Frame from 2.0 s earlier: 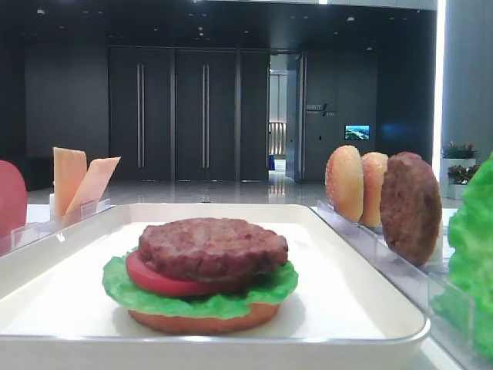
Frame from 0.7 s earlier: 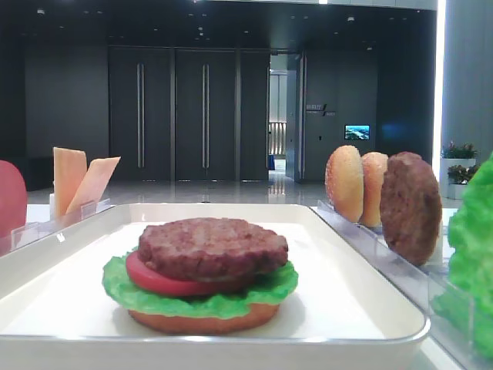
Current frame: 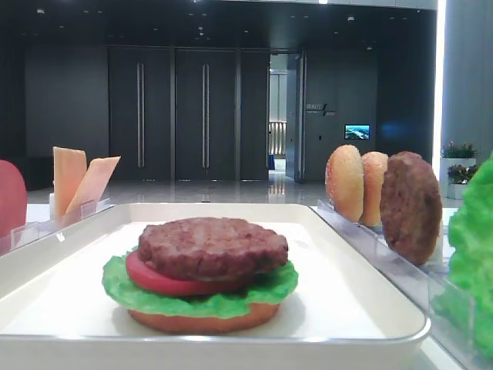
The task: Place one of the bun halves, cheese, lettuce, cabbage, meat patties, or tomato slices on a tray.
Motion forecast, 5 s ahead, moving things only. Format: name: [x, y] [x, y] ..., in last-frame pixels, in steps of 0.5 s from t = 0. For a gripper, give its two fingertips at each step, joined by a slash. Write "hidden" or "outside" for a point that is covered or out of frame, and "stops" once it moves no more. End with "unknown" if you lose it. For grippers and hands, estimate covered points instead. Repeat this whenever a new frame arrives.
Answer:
orange cheese slice: [90, 190] [90, 190] [90, 190] [90, 190] [90, 190] [90, 190] [90, 190] [90, 190] [91, 187] [97, 171] [102, 155]
black robot gripper: outside outside outside [0, 134]/[51, 126] [40, 134]/[96, 126] [88, 126]/[148, 120] [91, 140]/[152, 137] [84, 160]/[144, 161] [81, 172]/[135, 175] [92, 155]/[121, 157] [104, 138]/[108, 140]

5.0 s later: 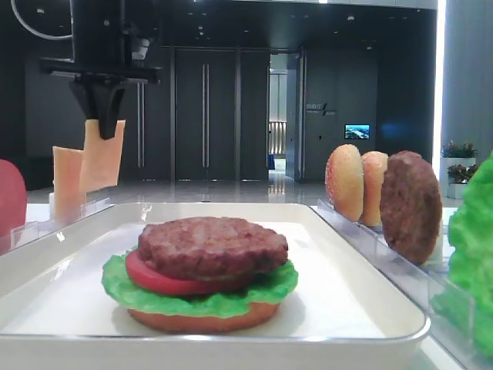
orange cheese slice: [102, 155] [147, 86] [164, 65] [175, 50] [189, 81] [204, 124] [213, 162] [201, 178] [197, 183] [201, 194] [206, 210]
black robot gripper: [104, 138]/[108, 140] [143, 66]/[148, 66] [153, 40]/[160, 38] [153, 18]/[160, 14] [165, 46]/[173, 41] [181, 88]/[190, 82] [191, 124]/[200, 118] [180, 141]/[190, 134] [176, 147]/[186, 140] [178, 158]/[188, 151] [181, 174]/[192, 167]

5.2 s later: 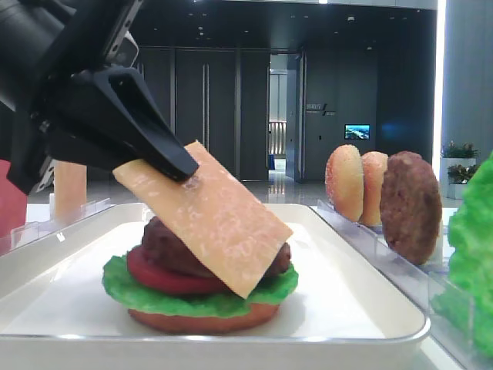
orange cheese slice: [207, 215] [207, 214] [200, 210] [189, 206] [182, 216] [179, 229] stops
black robot gripper: [182, 179]/[193, 172] [181, 179]/[192, 172] [174, 177]/[184, 170] [163, 177]/[174, 170] [142, 201]/[179, 159] [121, 208]/[185, 130] [111, 115]/[165, 49] [75, 59]/[128, 14] outside outside outside

